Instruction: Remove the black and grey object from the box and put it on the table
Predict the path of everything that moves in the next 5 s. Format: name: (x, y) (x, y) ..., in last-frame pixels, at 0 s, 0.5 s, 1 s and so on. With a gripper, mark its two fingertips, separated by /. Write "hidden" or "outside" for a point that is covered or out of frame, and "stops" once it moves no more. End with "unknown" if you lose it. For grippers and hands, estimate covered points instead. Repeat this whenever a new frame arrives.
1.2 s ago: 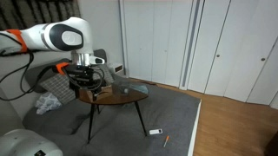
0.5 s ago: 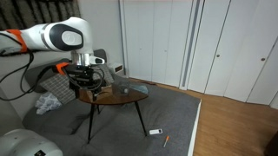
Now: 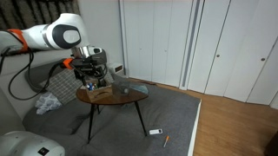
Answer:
gripper: (101, 84)/(87, 85) (100, 76)/(87, 78) (103, 73)/(91, 75) (104, 75)/(94, 76) (104, 74)/(94, 75) (105, 77)/(95, 78) (106, 81)/(96, 82) (105, 82)/(96, 82) (106, 83)/(98, 83) (105, 84)/(98, 84) (104, 81)/(97, 82)

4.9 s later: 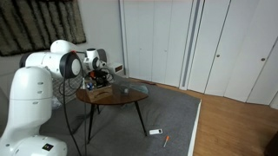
black and grey eraser: (100, 82) (98, 75) (100, 73) (106, 77) (112, 85) (117, 92) (120, 96) stops
gripper: (104, 82)/(98, 83) (102, 76)/(95, 77) (105, 73)/(99, 72) (110, 78)/(105, 76) (113, 88)/(110, 84) (119, 96)/(116, 91) (121, 99)/(118, 94) (121, 100)/(119, 95) (121, 100)/(119, 93) (118, 97)/(115, 90) (117, 91)/(113, 85)

